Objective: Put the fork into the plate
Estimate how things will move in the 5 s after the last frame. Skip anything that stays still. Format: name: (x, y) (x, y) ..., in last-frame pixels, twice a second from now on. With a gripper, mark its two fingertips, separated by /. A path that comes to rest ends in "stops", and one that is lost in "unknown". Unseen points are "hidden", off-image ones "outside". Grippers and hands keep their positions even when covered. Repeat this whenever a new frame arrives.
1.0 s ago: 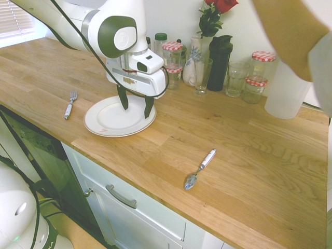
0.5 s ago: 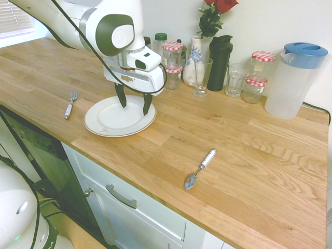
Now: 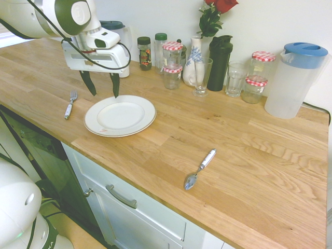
fork with white handle: (70, 105) (70, 105) (70, 105) (70, 105) (70, 105) (71, 103) (72, 99) (74, 94) (94, 86) (116, 84) (124, 95)
gripper: (115, 95)/(95, 93) (93, 96)/(72, 95) (83, 102)/(61, 100) (84, 108)/(63, 107) (85, 109)/(65, 109) (77, 109)/(67, 109) (75, 109)/(71, 109) (75, 103)/(75, 103) (87, 77)/(86, 77) (121, 93)/(121, 93) (125, 105)/(125, 105)

